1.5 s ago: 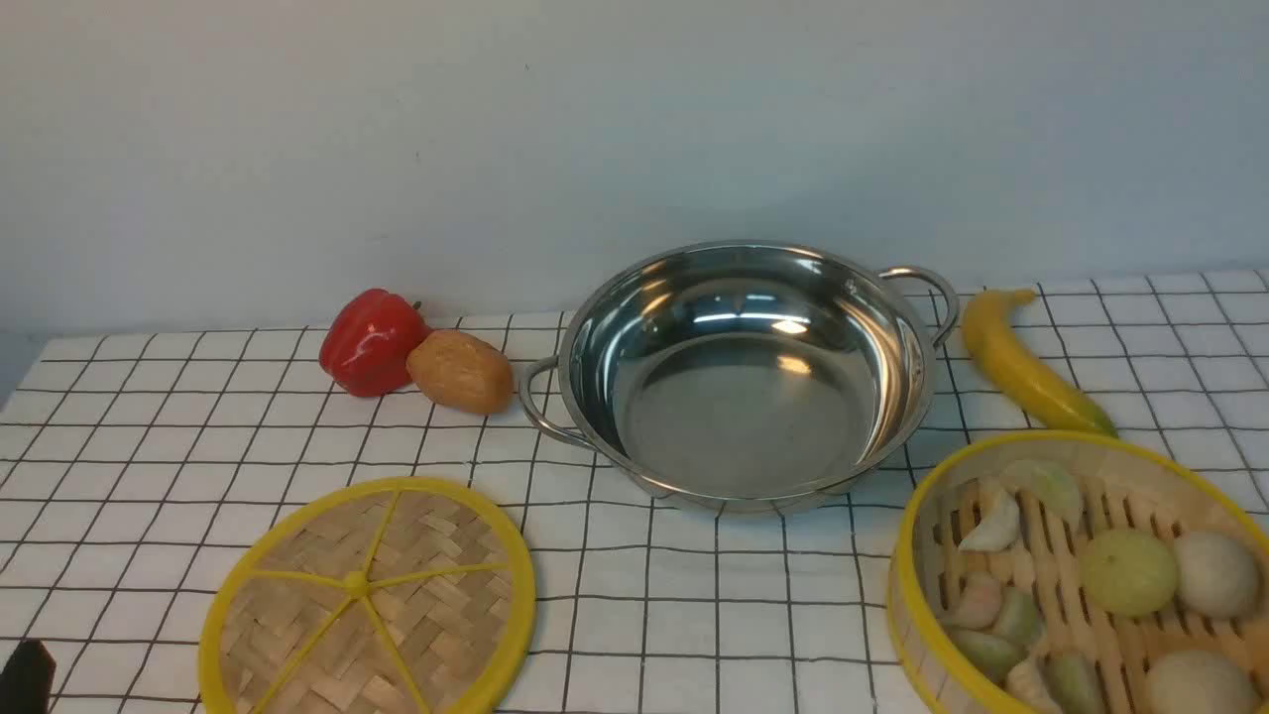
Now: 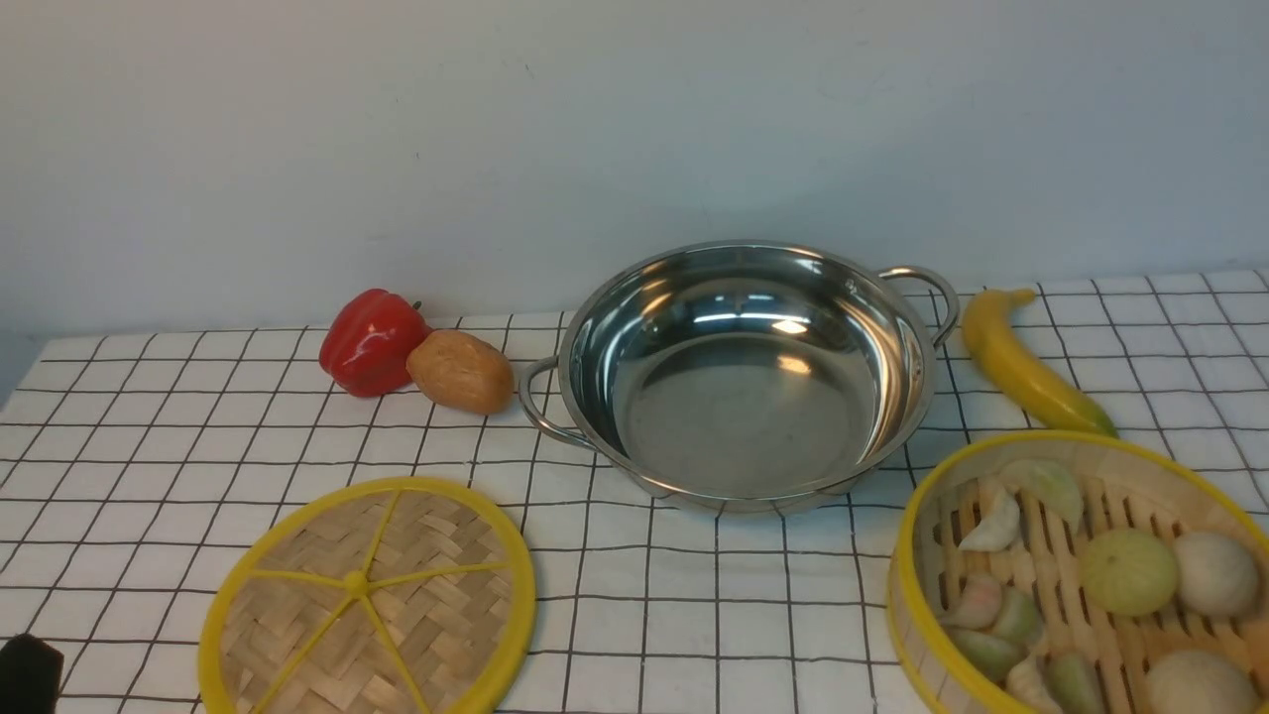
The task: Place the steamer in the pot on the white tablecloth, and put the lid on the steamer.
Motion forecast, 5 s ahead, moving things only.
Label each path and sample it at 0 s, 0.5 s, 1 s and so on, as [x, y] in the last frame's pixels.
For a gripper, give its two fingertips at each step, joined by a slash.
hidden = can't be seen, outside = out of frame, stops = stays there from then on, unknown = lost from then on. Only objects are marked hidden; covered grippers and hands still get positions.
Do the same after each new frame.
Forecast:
bamboo steamer with dumplings: [1097, 607] [1097, 607] [1097, 607] [1097, 607] [1097, 607] [1097, 607] [1097, 607] [1097, 607] [1097, 607] [1103, 621] [1144, 625]
robot's left gripper: outside/[42, 656] outside outside [9, 535]/[71, 526] [254, 638]/[296, 640] [261, 612]/[302, 614] stops

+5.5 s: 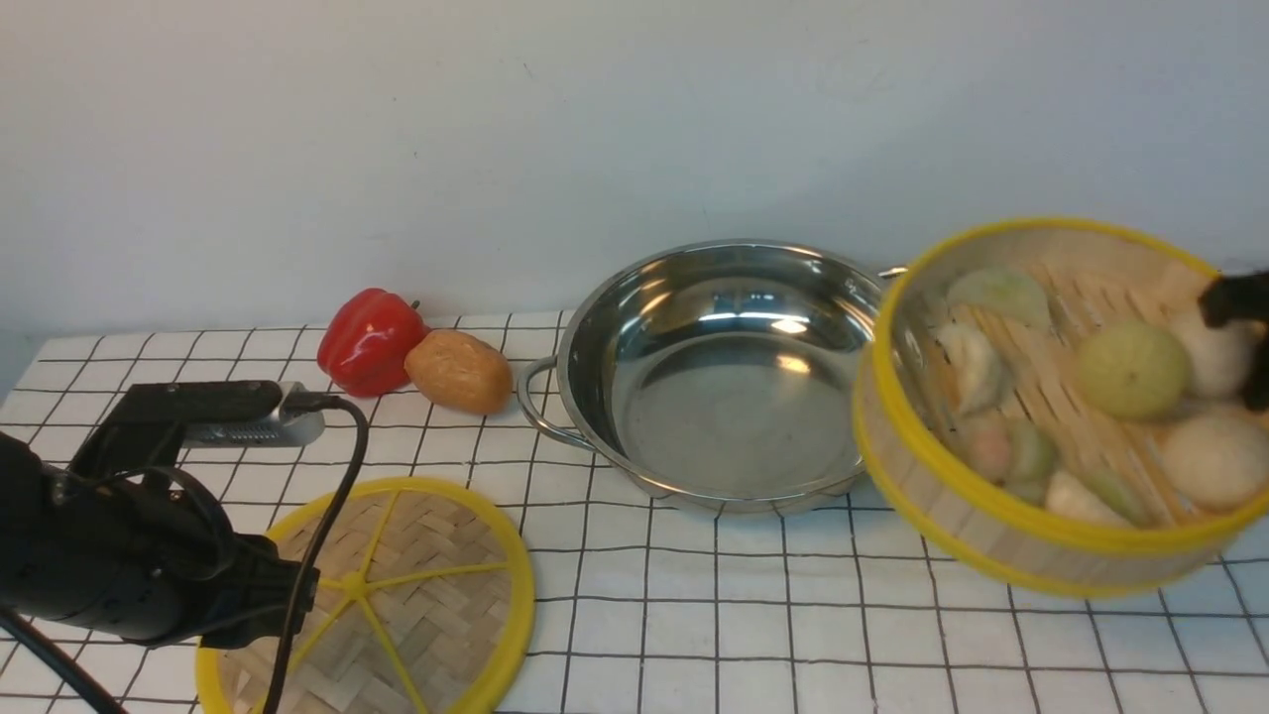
bamboo steamer with dumplings: [1075, 407] [765, 270] [755, 336] [752, 363] [747, 365] stops
yellow-rimmed woven lid: [367, 609] [367, 609] [367, 609] [367, 609] [367, 609] [367, 609] [367, 609] [367, 609] [367, 609] [367, 609] [338, 620]
robot's left gripper: [262, 612]/[303, 614] [264, 611]/[305, 613] [268, 609]/[309, 610] [267, 602]/[308, 604] [267, 602]/[308, 604] [267, 588]/[309, 588] [305, 556]/[343, 554] [372, 571]/[408, 578] [333, 571]/[371, 577] [335, 573]/[373, 579] [346, 590]/[365, 594]
robot's right gripper: [1252, 387]/[1266, 389] [902, 266]/[912, 267] [870, 344]/[879, 345] [877, 353]/[886, 354] [855, 351]/[881, 353] [835, 320]/[892, 327] [895, 119]/[970, 122] outside outside outside outside

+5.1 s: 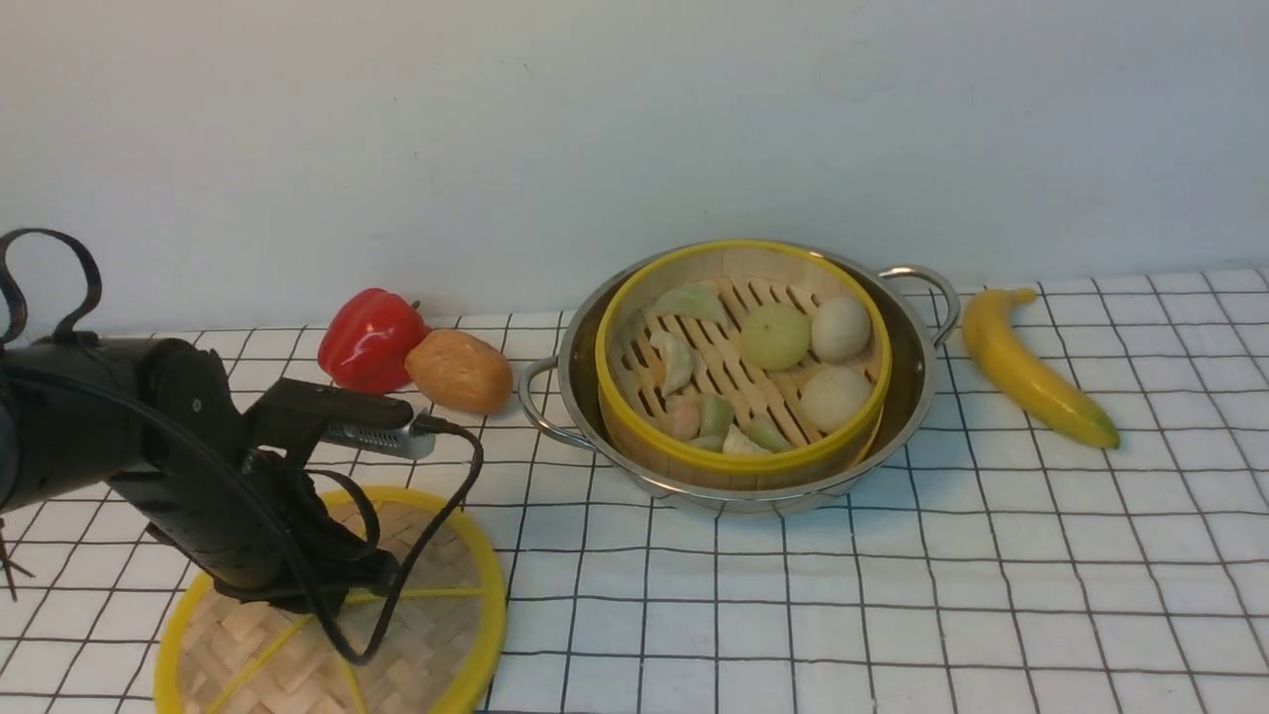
yellow-rimmed woven lid: [331, 623] [476, 335] [706, 319] [736, 324] [745, 340] [744, 347] [743, 345] [740, 343] [738, 340] [736, 332] [740, 323]
robot's left gripper: [319, 597]/[339, 603] [464, 291]/[484, 300] [704, 273]/[721, 285] [732, 288]/[748, 300] [743, 300]/[758, 312] [741, 301]/[756, 313] [740, 299]/[754, 311] [736, 299]/[751, 311] [735, 294]/[750, 306] [730, 295]/[746, 307] [728, 283]/[744, 295]

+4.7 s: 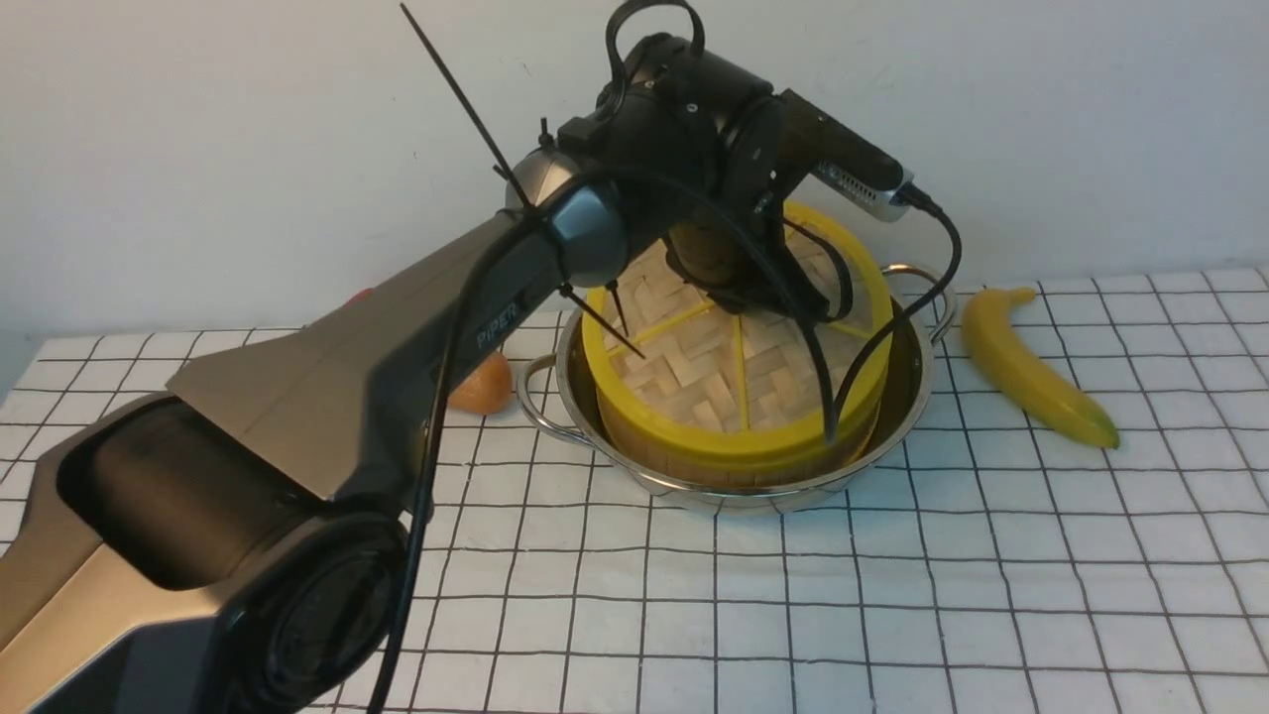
yellow-rimmed woven lid: [736, 327] [742, 320] [739, 307] [717, 292] [737, 307] [742, 322] [743, 337] stops
robot's left gripper: [730, 286]/[746, 298] [734, 277]/[749, 289] [739, 274]/[754, 286] [715, 246]/[731, 259] [731, 273]/[748, 284] [740, 288]/[756, 300] [741, 287]/[757, 298] [740, 298]/[755, 310] [731, 294]/[746, 305] stops

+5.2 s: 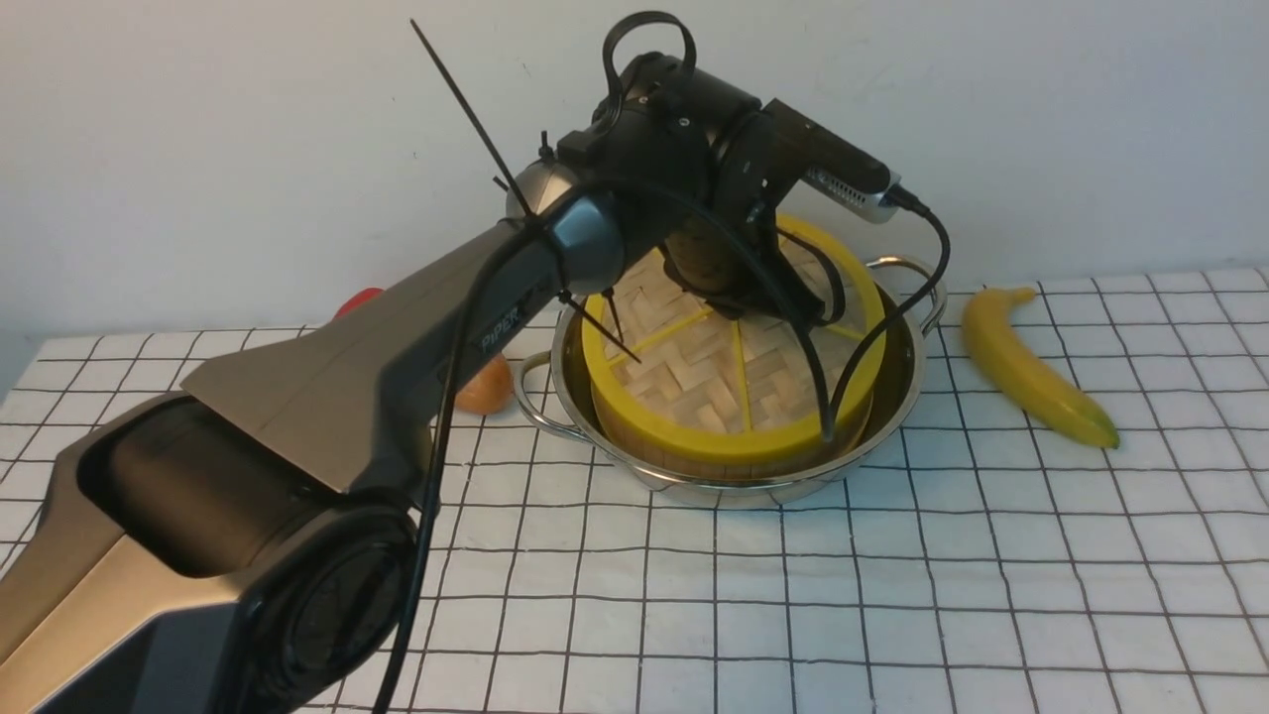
robot's left gripper: [728, 292]/[743, 304] [724, 292]/[740, 303] [725, 291]/[740, 302] [727, 279]/[743, 290] [729, 279]/[745, 290] [735, 287]/[751, 298] [718, 269]/[752, 295] [604, 1]/[646, 27] outside [68, 548]/[68, 548] [12, 607]/[15, 609]

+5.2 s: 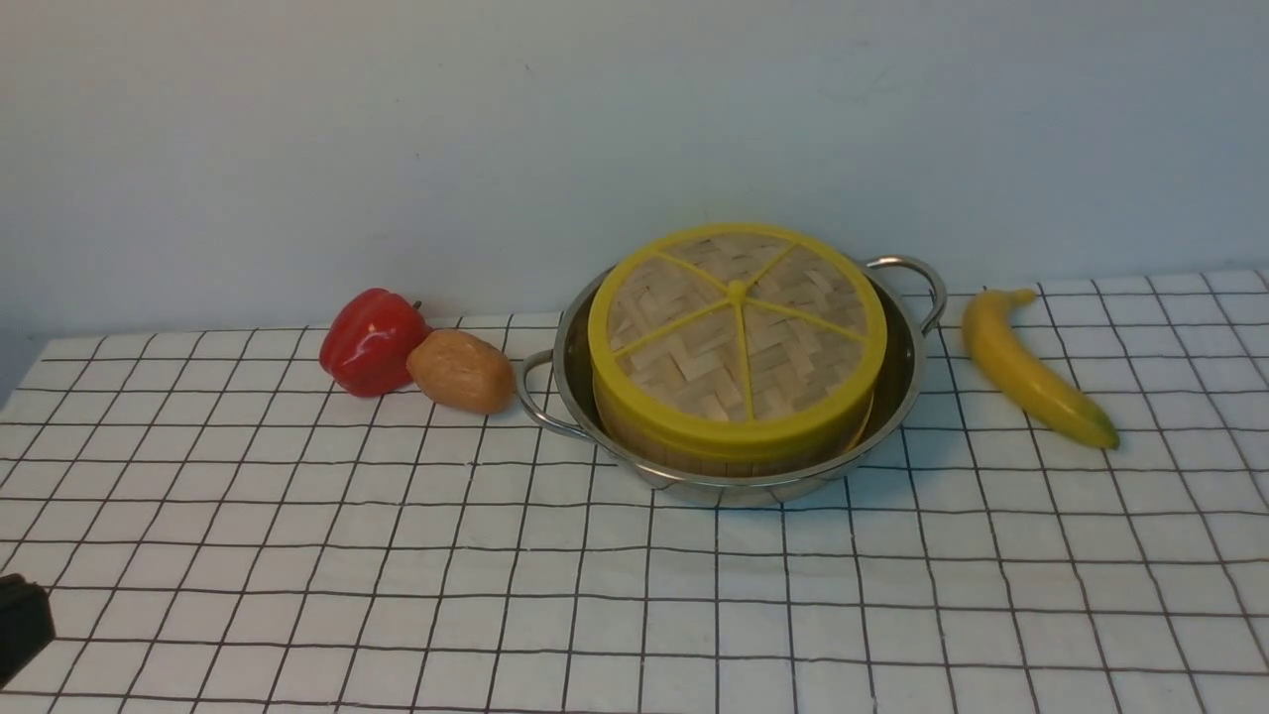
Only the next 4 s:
robot's left gripper: [12, 607]/[15, 609] [51, 646]/[62, 648] outside [101, 712]/outside [98, 712]/outside [96, 712]/outside stops

